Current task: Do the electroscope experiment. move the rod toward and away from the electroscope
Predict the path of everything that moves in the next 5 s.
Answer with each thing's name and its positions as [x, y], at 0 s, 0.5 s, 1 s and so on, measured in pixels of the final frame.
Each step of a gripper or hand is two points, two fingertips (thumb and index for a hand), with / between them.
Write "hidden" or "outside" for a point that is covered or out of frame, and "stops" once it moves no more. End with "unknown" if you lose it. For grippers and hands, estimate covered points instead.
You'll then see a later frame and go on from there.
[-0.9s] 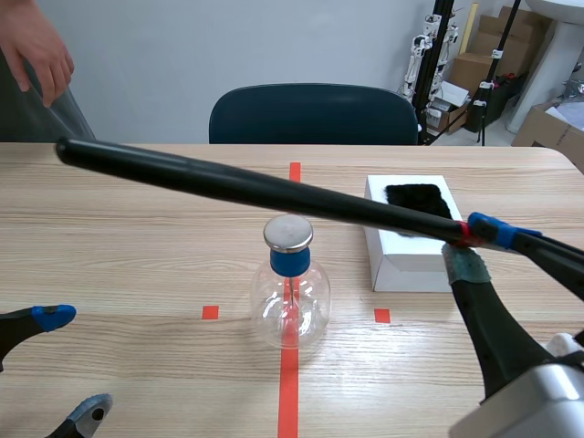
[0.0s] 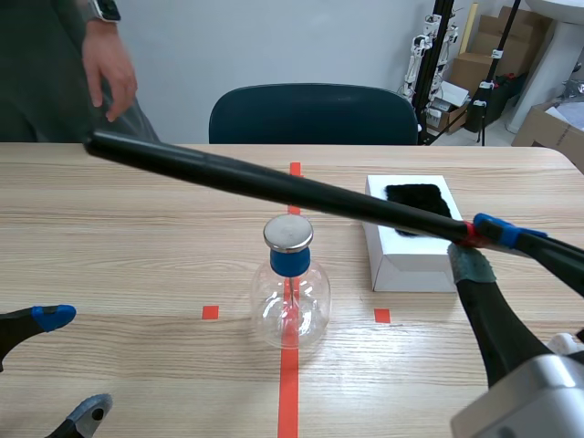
black rod with red band: [343, 202] [484, 80] [529, 43] [464, 97] [423, 133] [419, 144] [421, 123] [451, 56] [465, 76] [509, 118] [518, 128]
hand on the left: outside [11, 94]/[13, 108] [122, 68]/[123, 77] [202, 60]/[199, 69] [305, 52]/[303, 61] [441, 45]/[447, 50] [346, 39]/[344, 48] [278, 38]/[276, 47] [251, 36]/[257, 45] [213, 38]/[218, 47] [178, 47]/[182, 57]
hand on the right: [98, 105]/[109, 120] [204, 94]/[210, 109] [281, 85]/[295, 94] [383, 52]/[387, 63] [469, 35]/[469, 46] [531, 42]/[537, 52] [512, 54]/[514, 70] [389, 42]/[391, 60] [338, 62]/[342, 80] [288, 78]/[293, 94] [244, 78]/[249, 95]
robot's right gripper: [461, 246]/[475, 231] outside outside [517, 84]/[521, 71] [478, 115]/[478, 104] [470, 122]/[469, 111] [471, 115]/[473, 104] [551, 66]/[563, 49] outside outside outside

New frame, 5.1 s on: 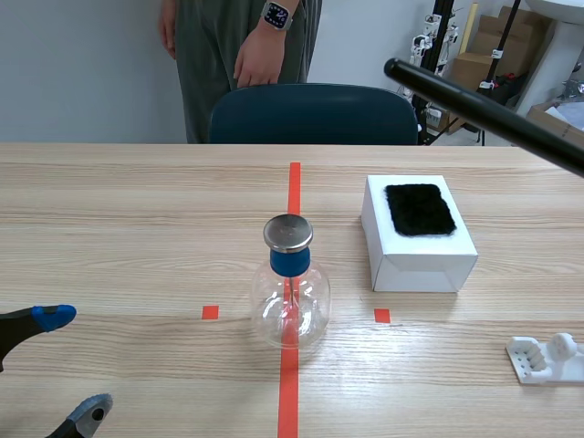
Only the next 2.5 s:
hand on the left: [171, 49]/[175, 59] [150, 45]/[156, 57] [159, 45]/[164, 58] [173, 45]/[180, 60] [197, 39]/[204, 48] [135, 47]/[143, 58]
hand on the right: [235, 78]/[240, 95] [259, 85]/[266, 99] [254, 86]/[261, 100] [262, 84]/[269, 99] [266, 74]/[272, 89] [308, 83]/[318, 96]

